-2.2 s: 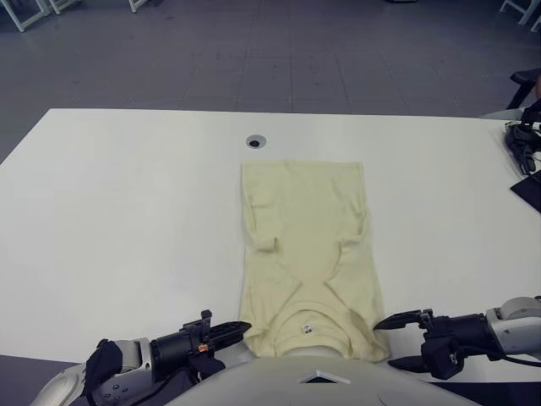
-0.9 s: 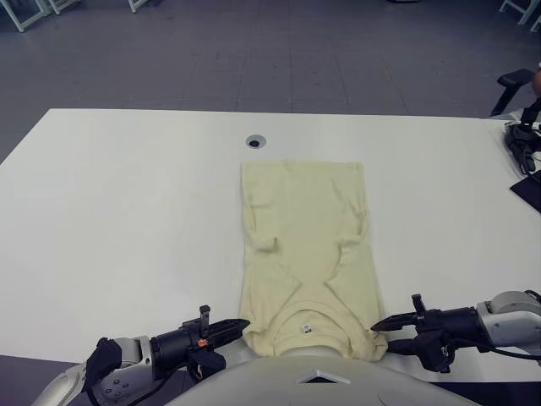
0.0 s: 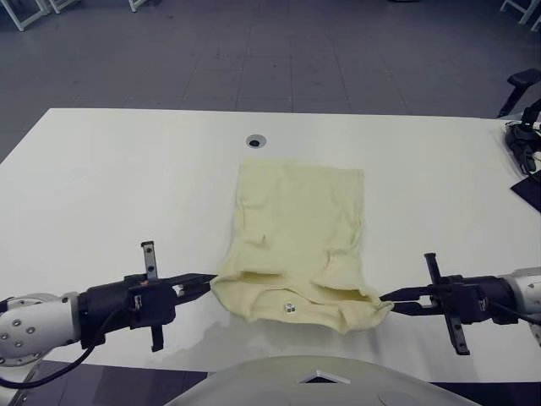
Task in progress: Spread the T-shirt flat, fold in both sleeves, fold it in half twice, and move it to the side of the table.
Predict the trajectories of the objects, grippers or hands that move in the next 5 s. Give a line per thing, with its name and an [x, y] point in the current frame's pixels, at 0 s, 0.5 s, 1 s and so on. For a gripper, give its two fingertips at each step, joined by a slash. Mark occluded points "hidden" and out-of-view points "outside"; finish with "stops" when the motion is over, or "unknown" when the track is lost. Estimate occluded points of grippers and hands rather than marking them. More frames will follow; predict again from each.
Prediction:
pale yellow T-shirt: [300, 250] [298, 270] [296, 264] [293, 238] [291, 224] [291, 223] [293, 218] [334, 220] [301, 247] [282, 261] [280, 263]
left gripper: [217, 276]/[214, 283] [219, 310]/[213, 321] [214, 295]/[211, 304] [220, 199]/[219, 205] [225, 179]/[224, 184] [199, 147]/[215, 160] [170, 108]/[206, 131] [166, 98]/[214, 131] [191, 114]/[235, 153] [202, 123]/[245, 162] [209, 174]/[237, 221]
right gripper: [380, 298]/[388, 308] [397, 294]/[408, 307] [394, 271]/[404, 282] [362, 184]/[365, 195] [352, 173]/[353, 181] [338, 166]/[335, 188] [325, 154]/[320, 189] [359, 170]/[371, 206] [316, 222]/[336, 257] [284, 250]/[306, 289] [318, 230]/[325, 279]

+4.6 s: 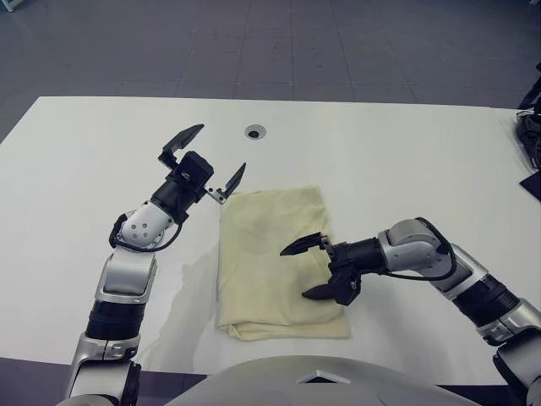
pale yellow T-shirt: [280, 263] [280, 263] [280, 263] [280, 263] [279, 264] [279, 271] [285, 285] [287, 276] [284, 263] [280, 251] [277, 246]
left gripper: [204, 124]/[246, 162] [211, 186]/[234, 235] [221, 268]/[216, 314] [229, 295]/[221, 327] [227, 312]/[222, 326] [224, 325]/[220, 335] [212, 327]/[208, 337] [214, 293]/[212, 302] [220, 254]/[219, 262] [221, 216]/[226, 226] [186, 173]/[211, 188]
right gripper: [280, 255]/[302, 294] [327, 223]/[331, 275] [337, 270]/[353, 313] [328, 297]/[346, 327] [330, 311]/[344, 324] [337, 311]/[350, 317] [358, 287]/[373, 296] [353, 261]/[364, 269] [332, 222]/[339, 231] [332, 187]/[329, 201] [316, 172]/[308, 202]

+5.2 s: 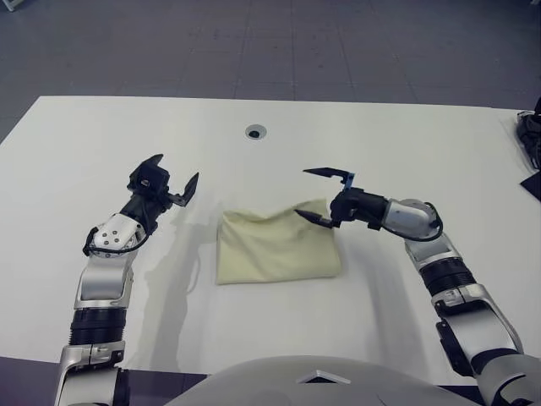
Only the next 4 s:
pale yellow T-shirt: [277, 245] [276, 231] [275, 223] [274, 221] [274, 221] [293, 205] [416, 208] [437, 211] [440, 211]
left gripper: [163, 154]/[199, 172] [164, 145]/[208, 167] [181, 151]/[224, 179] [198, 160]/[237, 192] [172, 137]/[221, 167] [163, 130]/[215, 159] [161, 125]/[217, 156] [175, 134]/[227, 163] [172, 111]/[227, 124]
right gripper: [303, 170]/[294, 209] [275, 167]/[272, 207] [264, 156]/[260, 197] [261, 147]/[256, 189] [248, 164]/[251, 208] [271, 157]/[271, 199] [480, 177]/[402, 189] [505, 173]/[422, 170] [450, 68]/[383, 79]

